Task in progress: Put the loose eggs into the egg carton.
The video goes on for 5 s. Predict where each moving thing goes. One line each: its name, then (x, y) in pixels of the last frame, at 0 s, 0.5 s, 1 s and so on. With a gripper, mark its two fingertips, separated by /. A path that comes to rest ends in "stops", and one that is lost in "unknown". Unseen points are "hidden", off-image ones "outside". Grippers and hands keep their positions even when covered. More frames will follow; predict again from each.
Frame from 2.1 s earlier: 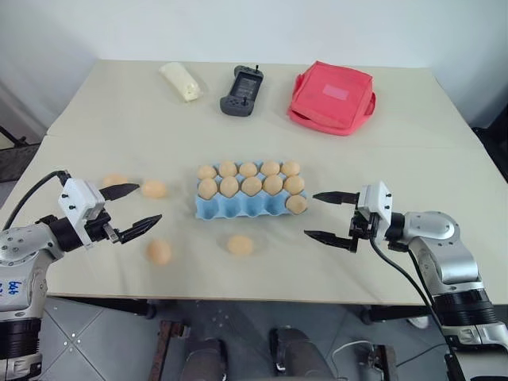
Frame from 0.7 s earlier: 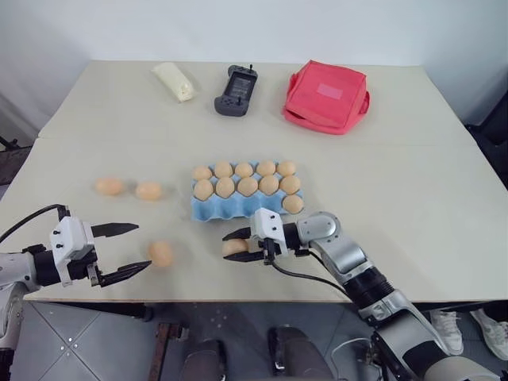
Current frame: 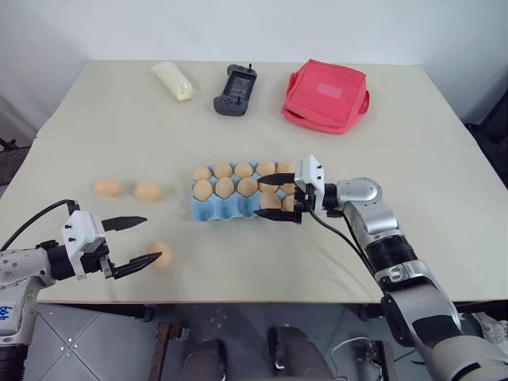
brown egg: (270, 202) (271, 202) (273, 202) (276, 202) (276, 202) (278, 202) (282, 202) (288, 203) (282, 203) (280, 202) (284, 203)
brown egg: (160, 254) (160, 252) (168, 244) (180, 232) (182, 221) (181, 218) (187, 211) (242, 182) (260, 193) (258, 205) (262, 206)
brown egg: (148, 191) (150, 190) (151, 190) (156, 188) (156, 188) (159, 187) (162, 187) hidden (166, 186) hidden (167, 185)
brown egg: (107, 187) (110, 186) (112, 185) (117, 183) (117, 183) (120, 182) (126, 180) (134, 177) (127, 180) (124, 181) (129, 178)
left gripper: (148, 219)/(163, 252) (103, 229)/(121, 261) (130, 235)/(141, 259) (168, 230)/(176, 244) (176, 217)/(189, 233) (177, 204)/(194, 226) (204, 198)/(212, 212) (261, 171)/(267, 188) (266, 169)/(272, 193) (212, 172)/(224, 202) (130, 207)/(156, 228)
right gripper: (256, 180)/(253, 212) (312, 188)/(312, 229) (309, 203)/(311, 245) (301, 212)/(304, 255) (296, 217)/(298, 260) (292, 217)/(293, 261) (293, 220)/(293, 263) (305, 223)/(302, 265) (309, 221)/(303, 261) (304, 215)/(299, 256) (301, 208)/(297, 249)

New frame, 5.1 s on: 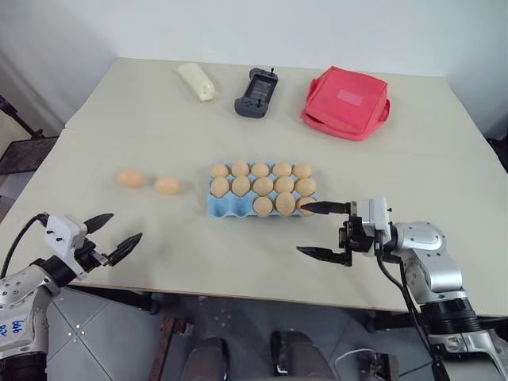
brown egg: (167, 185) (168, 187) (167, 189) (195, 193) (230, 201) (238, 204) stops
brown egg: (130, 178) (129, 179) (127, 179) (126, 180) (126, 180) (127, 179) (130, 178) (129, 178) (127, 179) (168, 180) (210, 199)
left gripper: (113, 214)/(143, 233) (143, 192)/(166, 207) (172, 177)/(189, 187) (200, 174)/(212, 190) (232, 175)/(242, 200) (151, 196)/(173, 219) (86, 203)/(120, 214) (97, 186)/(128, 192) (125, 171)/(147, 176) (172, 169)/(186, 184) (208, 181)/(221, 207)
right gripper: (300, 206)/(296, 248) (298, 207)/(293, 248) (294, 207)/(290, 248) (295, 208)/(289, 249) (297, 210)/(289, 250) (293, 207)/(287, 248) (289, 206)/(286, 248) (287, 206)/(284, 249) (286, 206)/(282, 248) stops

